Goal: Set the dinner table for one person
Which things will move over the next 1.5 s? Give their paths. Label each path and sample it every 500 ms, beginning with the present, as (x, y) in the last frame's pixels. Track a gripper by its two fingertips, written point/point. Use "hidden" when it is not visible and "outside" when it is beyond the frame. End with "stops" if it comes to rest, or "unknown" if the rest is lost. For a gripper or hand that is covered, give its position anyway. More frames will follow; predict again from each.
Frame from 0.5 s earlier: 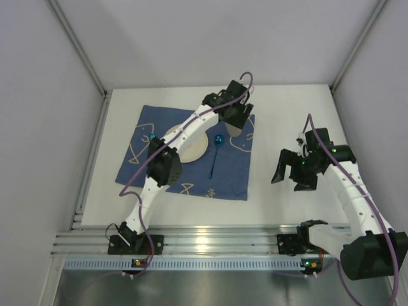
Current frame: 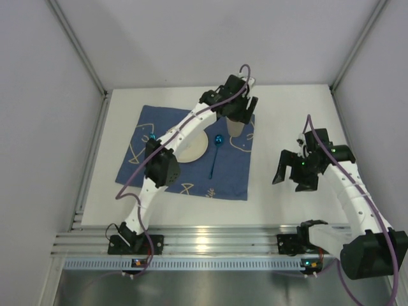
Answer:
robot's left gripper: (236, 115)/(251, 120) (162, 134)/(186, 136) (124, 156)/(148, 148) (117, 164)/(141, 155)
robot's right gripper: (274, 182)/(294, 189) (294, 146)/(315, 150) (283, 160)/(303, 166) (275, 167)/(293, 171)

